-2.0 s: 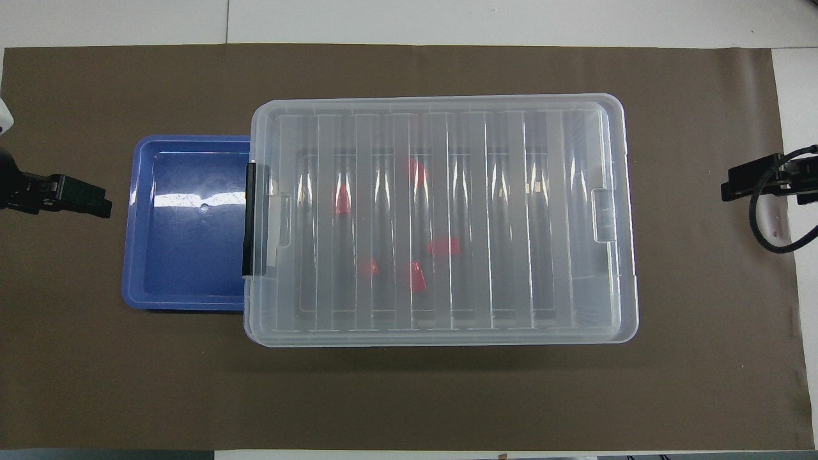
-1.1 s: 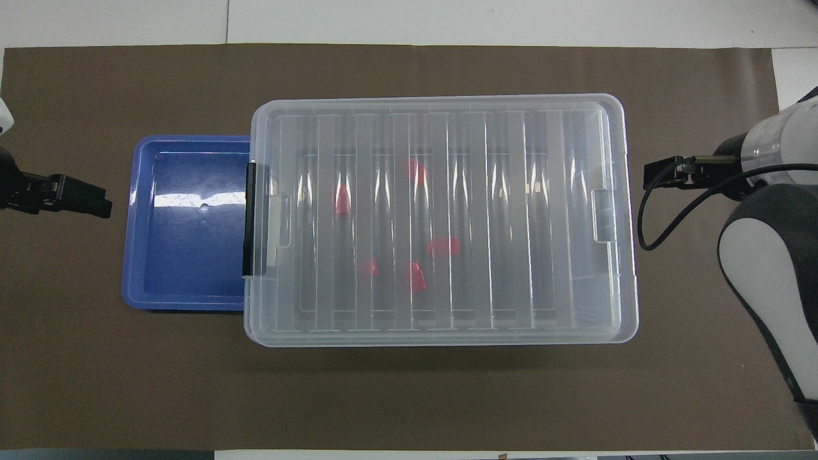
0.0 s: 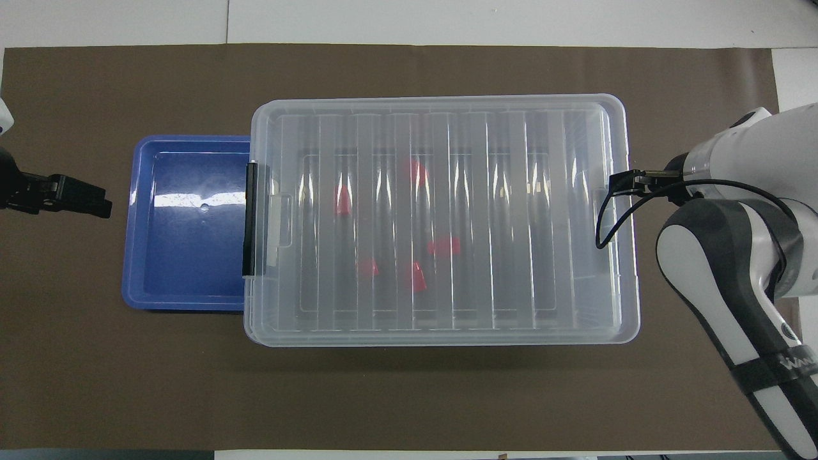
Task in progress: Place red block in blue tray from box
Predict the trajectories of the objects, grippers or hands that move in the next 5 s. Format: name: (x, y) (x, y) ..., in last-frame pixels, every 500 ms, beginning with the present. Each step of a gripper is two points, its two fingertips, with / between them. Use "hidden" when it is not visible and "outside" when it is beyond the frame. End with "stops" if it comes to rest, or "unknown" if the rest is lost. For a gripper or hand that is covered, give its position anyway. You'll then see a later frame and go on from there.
clear plastic lid: (444, 220) (483, 221) (515, 221) (548, 221) (576, 222) (592, 222) (601, 222) stops
robot's left gripper: (101, 207)/(35, 205) (101, 207)/(35, 205) (101, 207)/(35, 205) (101, 207)/(35, 205) (105, 208)/(39, 205) (125, 197)/(59, 193) (226, 187)/(162, 188) (330, 191)/(274, 197) (354, 188)/(304, 192) (357, 197)/(311, 198) (356, 196)/(324, 196)
robot's right gripper: (669, 193)/(617, 188) (706, 192)/(654, 192) (738, 190)/(686, 193) (773, 190)/(720, 195) (801, 192)/(748, 199) outside/(764, 202) outside/(774, 203) outside/(781, 196) (772, 181)/(708, 187) (765, 192)/(700, 196) (759, 198)/(695, 200)

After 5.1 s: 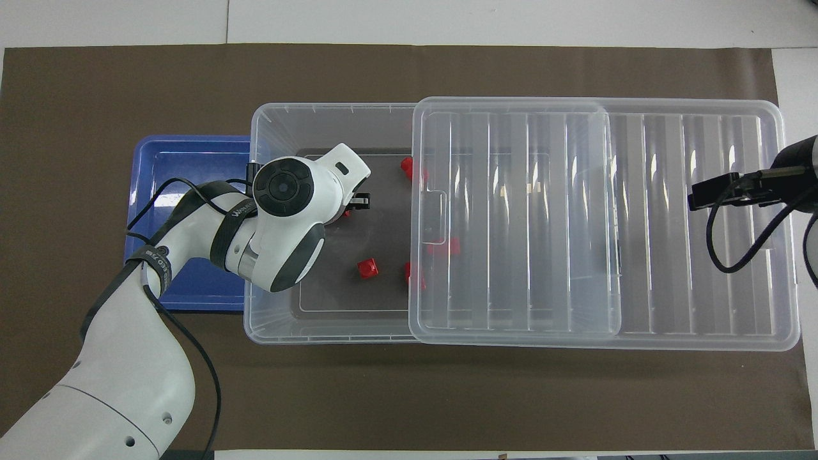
clear plastic lid: (602, 222) (602, 222) (602, 222) (599, 222) (578, 221) (534, 218) (485, 218) (455, 218) (453, 218) stops
red block: (343, 202) (334, 199) (281, 195) (213, 187) (185, 192) (191, 207) (192, 214) stops
robot's left gripper: (351, 199)/(329, 199) (341, 194)/(323, 194) (296, 194)/(275, 196) (213, 188)/(192, 188) (197, 191)/(179, 190) (199, 211)/(183, 209) (202, 215)/(186, 214) (209, 205)/(165, 201) (175, 187)/(123, 181) (133, 175)/(72, 168) (115, 185)/(51, 181)
robot's right gripper: (758, 198)/(695, 201) (749, 200)/(707, 205) outside (803, 206)/(803, 206) (768, 198)/(768, 198) (720, 189)/(719, 189) (674, 186)/(673, 186) (644, 188)/(643, 188) stops

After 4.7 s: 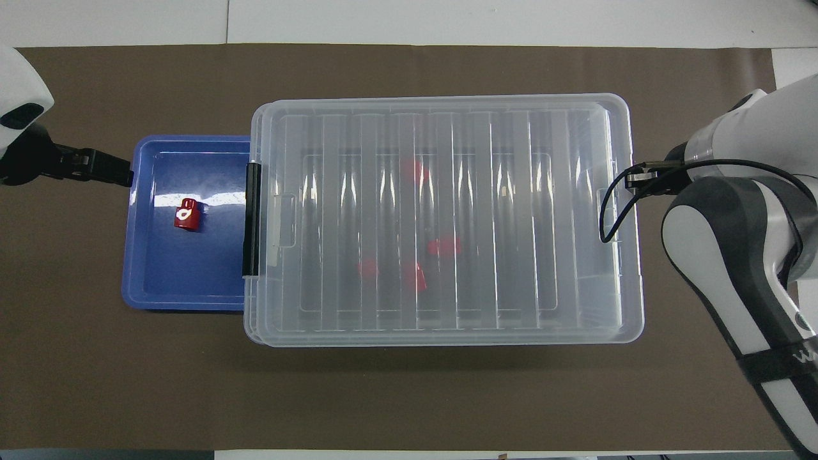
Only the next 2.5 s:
robot's left gripper: (123, 176)/(60, 171) (114, 194)/(50, 193) (118, 199)/(54, 197) (122, 201)/(58, 200) (114, 197)/(48, 196) (112, 199)/(47, 198)
robot's right gripper: (639, 189)/(638, 189) (639, 189)/(638, 189) (632, 190)/(632, 190) (643, 191)/(634, 191) (732, 190)/(674, 185) (784, 204)/(715, 198)

